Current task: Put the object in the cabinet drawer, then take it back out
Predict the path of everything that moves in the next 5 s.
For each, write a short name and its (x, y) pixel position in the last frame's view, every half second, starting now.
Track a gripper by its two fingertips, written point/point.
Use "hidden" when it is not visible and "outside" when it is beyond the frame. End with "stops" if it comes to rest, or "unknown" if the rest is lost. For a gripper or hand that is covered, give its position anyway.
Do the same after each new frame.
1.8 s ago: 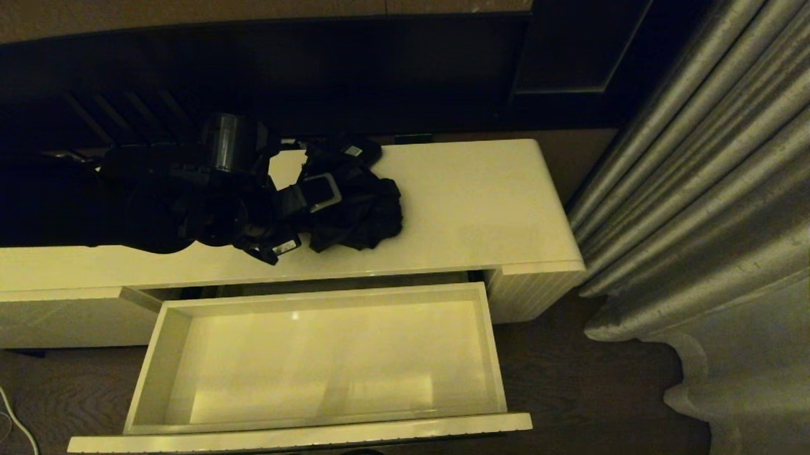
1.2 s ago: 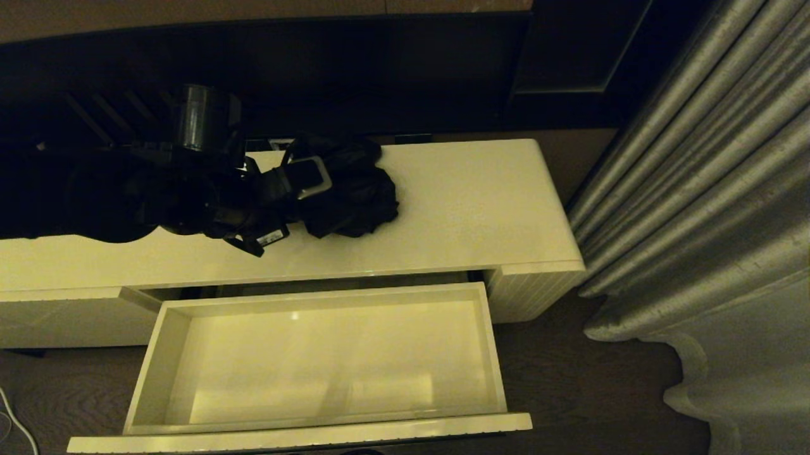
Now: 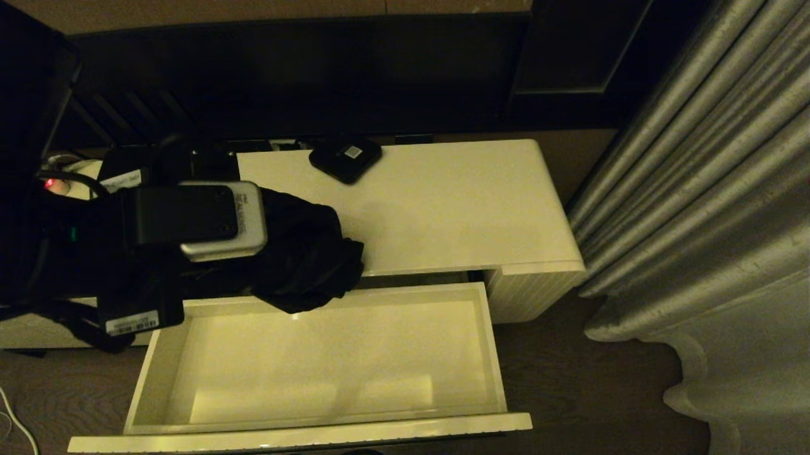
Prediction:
black folded umbrella: (281, 252) (289, 365) stops
robot's left gripper: (219, 254)/(220, 256) (216, 322)/(216, 325) (236, 363)/(236, 365) (233, 441)/(231, 452) outside outside outside outside outside outside outside

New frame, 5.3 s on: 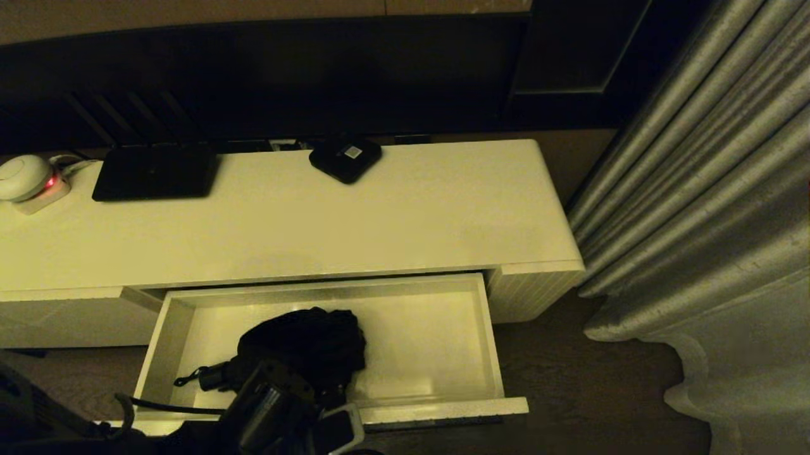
black folded umbrella: (291, 361) (294, 333) (297, 305) (301, 282) hidden hidden hidden hidden hidden hidden hidden
white cabinet drawer: (318, 355) (319, 334) (320, 312) (321, 293) (322, 283) (323, 276) stops
robot's left gripper: (305, 437)/(305, 439) (310, 395)/(310, 396) (322, 364)/(322, 365) (329, 339)/(330, 339) (321, 324)/(322, 325) (316, 309)/(316, 309) (315, 300)/(316, 300) (302, 300)/(303, 301) (277, 304)/(278, 306) outside outside

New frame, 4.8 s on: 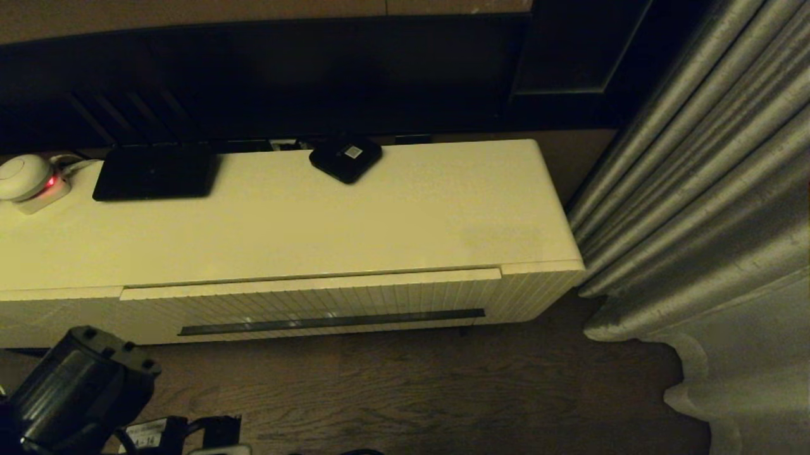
robot's left gripper: outside outside (231, 435)/outside (244, 428)/outside (244, 430)/outside (259, 416)/outside (277, 399)/outside (292, 393)/outside (298, 386)/outside (306, 378)/(297, 451) (305, 369)/(291, 441)

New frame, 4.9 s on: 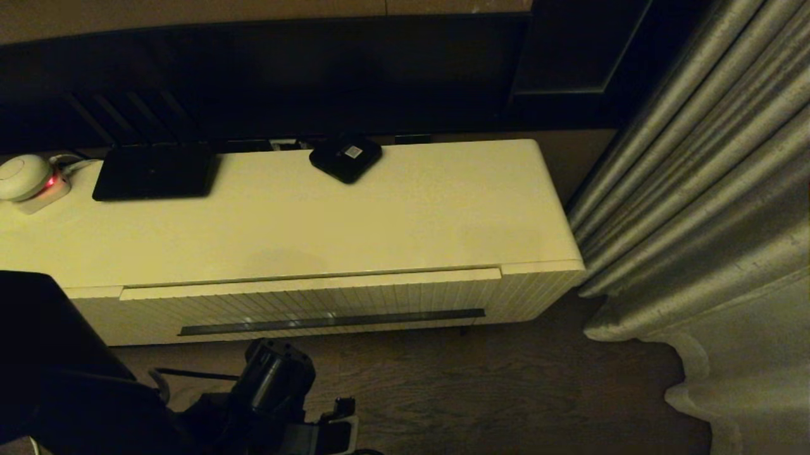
robot's left gripper: (307, 371)/(293, 442) (297, 372)/(283, 445) (283, 386)/outside (280, 383)/outside (287, 382)/outside (291, 376)/(286, 450) (299, 369)/(295, 440) (300, 361)/(296, 430) (300, 355)/(297, 422) (302, 351)/(300, 416) (304, 349)/(301, 413)

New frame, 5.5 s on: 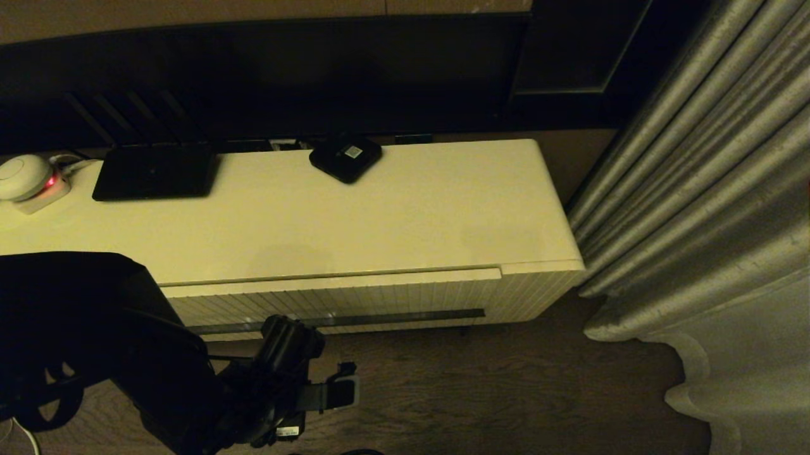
robot's left gripper: (304, 352)/(299, 417) (301, 362)/(294, 428) (300, 352)/(292, 419) (303, 339)/(297, 405) (305, 344)/(297, 410) (304, 340)/(297, 405) (308, 339)/(303, 402) (312, 333)/(308, 394) (316, 331)/(312, 391) (316, 325)/(313, 385) (319, 322)/(317, 380)

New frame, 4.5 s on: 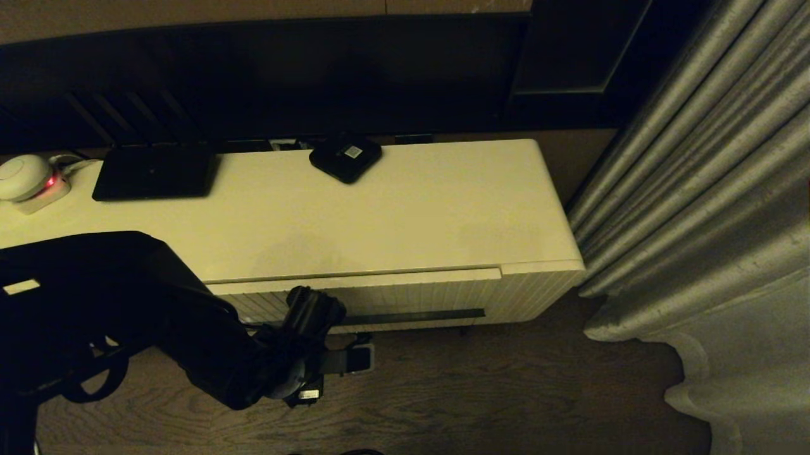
robot's left gripper: (316, 326)/(313, 385) (319, 322)/(317, 380) (321, 324)/(318, 382) (319, 329)/(316, 387) (314, 339)/(309, 400) (311, 347)/(304, 410) (314, 337)/(311, 400) (302, 355)/(300, 389) (297, 360)/(297, 361) (319, 340)/(320, 342) (314, 305)/(315, 306)

